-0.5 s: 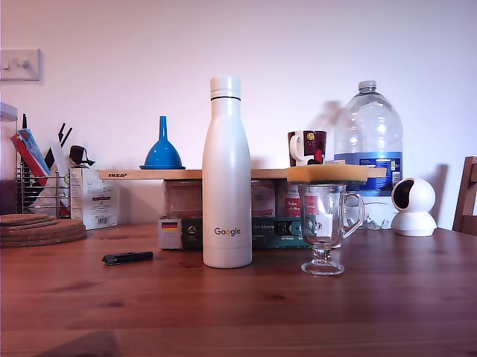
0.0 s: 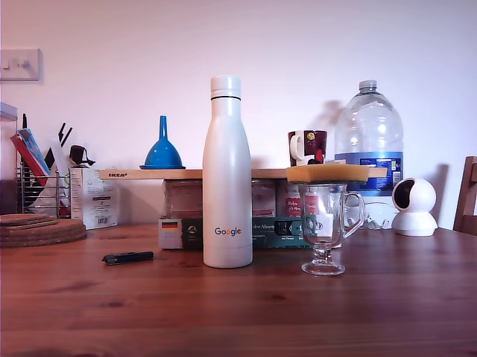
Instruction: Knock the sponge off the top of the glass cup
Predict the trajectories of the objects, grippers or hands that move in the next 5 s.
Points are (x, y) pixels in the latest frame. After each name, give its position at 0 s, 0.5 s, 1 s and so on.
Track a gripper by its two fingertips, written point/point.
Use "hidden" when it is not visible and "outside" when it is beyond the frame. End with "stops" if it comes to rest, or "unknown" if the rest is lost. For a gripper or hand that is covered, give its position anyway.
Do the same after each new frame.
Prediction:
yellow and green sponge: (329, 174) (329, 174) (329, 174) (329, 174) (329, 174) (329, 174) (329, 174) (329, 174) (306, 177) (254, 255) (241, 274)
right gripper: outside outside outside (451, 155)/(450, 152) (423, 166)/(422, 162) (395, 177)/(394, 173) (385, 192)/(383, 189) (372, 188)/(371, 184) (345, 139)/(343, 135) (339, 121)/(337, 116) (345, 126)/(343, 122)

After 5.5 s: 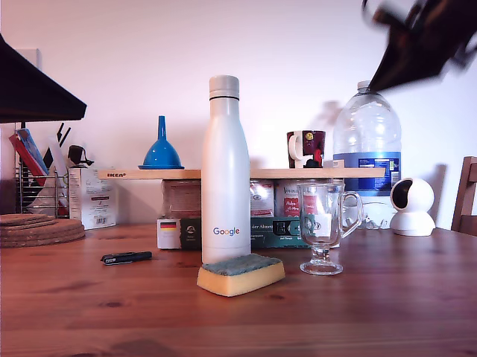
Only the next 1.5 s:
left gripper: (83, 114)/(85, 109) (34, 126)/(35, 121) outside outside
right gripper: (371, 90)/(370, 86) (418, 95)/(416, 91) (450, 115)/(448, 110) outside

